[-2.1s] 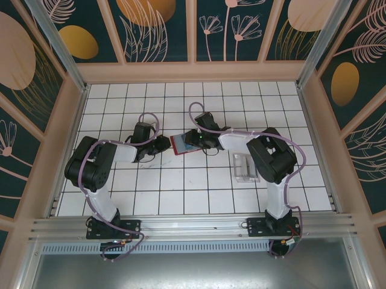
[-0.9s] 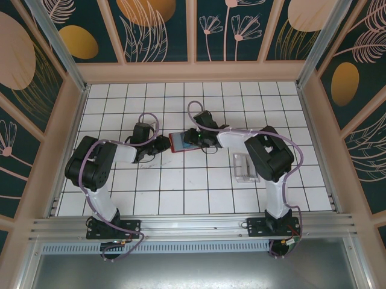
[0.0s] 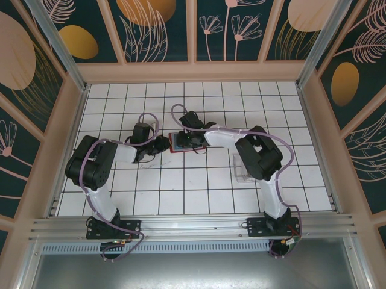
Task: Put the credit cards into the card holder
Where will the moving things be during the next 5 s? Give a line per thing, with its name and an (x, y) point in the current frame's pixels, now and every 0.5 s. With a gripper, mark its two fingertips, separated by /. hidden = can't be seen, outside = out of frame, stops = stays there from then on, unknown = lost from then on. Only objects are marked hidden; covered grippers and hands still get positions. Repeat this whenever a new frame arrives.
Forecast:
robot's right gripper: (180, 142)/(186, 142) (179, 143)/(187, 142) (179, 143)/(185, 142) (177, 145)/(184, 142) (185, 133)/(194, 132) (193, 142)/(202, 142) (192, 143)/(201, 143) (185, 141)/(191, 141) (189, 137)/(197, 138) (191, 141)/(200, 141) (193, 142)/(201, 141)

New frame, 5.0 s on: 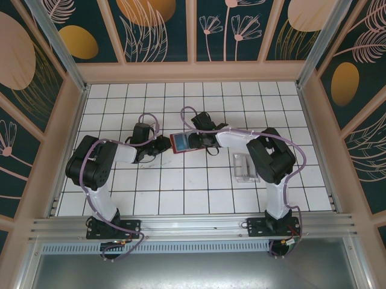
robot's left gripper: (170, 145)/(172, 144) (170, 145)/(172, 144) (170, 145)/(172, 144) (170, 145)/(172, 144) (170, 145)/(172, 144) (170, 145)/(172, 144) (168, 146)/(170, 145) (151, 143)/(154, 140) (138, 127)/(144, 123) (133, 125)/(149, 117) (134, 131)/(150, 123)
robot's right gripper: (193, 142)/(202, 141) (193, 141)/(202, 139) (195, 144)/(205, 142) (194, 144)/(202, 143) (189, 143)/(196, 143) (188, 140)/(193, 141) (185, 138)/(190, 140) (174, 145)/(180, 147) (194, 123)/(214, 123) (233, 157)/(256, 160) (239, 163)/(255, 166)

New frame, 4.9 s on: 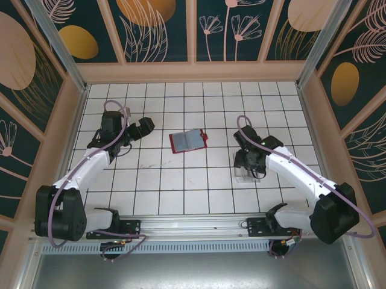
gold credit card with black stripe: hidden hidden hidden hidden hidden (228, 138) (210, 133) (197, 133) (191, 139) (188, 140) (186, 141)
robot's left gripper: (136, 131)/(151, 123) (130, 127)/(146, 119) (130, 128)/(146, 120) (131, 128)/(147, 121) (132, 129)/(149, 122) (142, 141)/(154, 130) (154, 147)/(166, 139) (167, 142)/(171, 139) (169, 146)/(173, 144) stops
robot's right gripper: (241, 163)/(256, 166) (245, 165)/(259, 167) (249, 163)/(259, 165) (251, 163)/(252, 163) (245, 153)/(246, 153) (228, 137)/(228, 137) (209, 124)/(210, 124) (198, 132)/(199, 132) (196, 137)/(196, 137) (194, 138)/(194, 138) (191, 139)/(191, 139)

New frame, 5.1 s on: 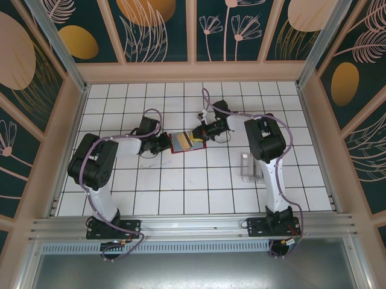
red card holder: (187, 141) (187, 141) (187, 141) (187, 141) (188, 141) (188, 141) (188, 141) (188, 141) (188, 141) (187, 142) (180, 145)
robot's right gripper: (190, 139)/(190, 139) (188, 138)/(188, 138) (191, 138)/(191, 138) (193, 137)/(193, 137) (191, 138)/(192, 138) (184, 140)/(185, 140) (186, 140)/(189, 141) (200, 137)/(210, 137) (198, 140)/(210, 138) (204, 139)/(207, 138) (194, 144)/(196, 144)

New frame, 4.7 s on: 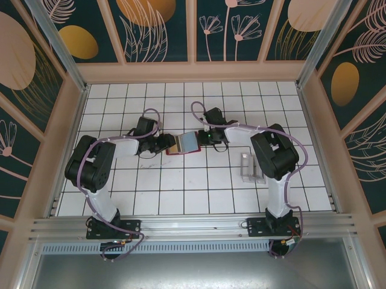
robot's left gripper: (168, 146)/(175, 143) (169, 141)/(176, 137) (178, 143)/(184, 139) (179, 143)/(185, 139) (177, 141)/(183, 136) (171, 145)/(174, 143) (171, 148)/(173, 146) stops
robot's right gripper: (199, 141)/(201, 141) (191, 145)/(192, 145) (187, 145)/(191, 146) (188, 143)/(195, 144) (190, 144)/(194, 144) (190, 139)/(193, 139) (190, 139)/(190, 139) (186, 138)/(186, 138) (189, 137)/(190, 137) (184, 141)/(184, 141) (183, 141)/(184, 141)

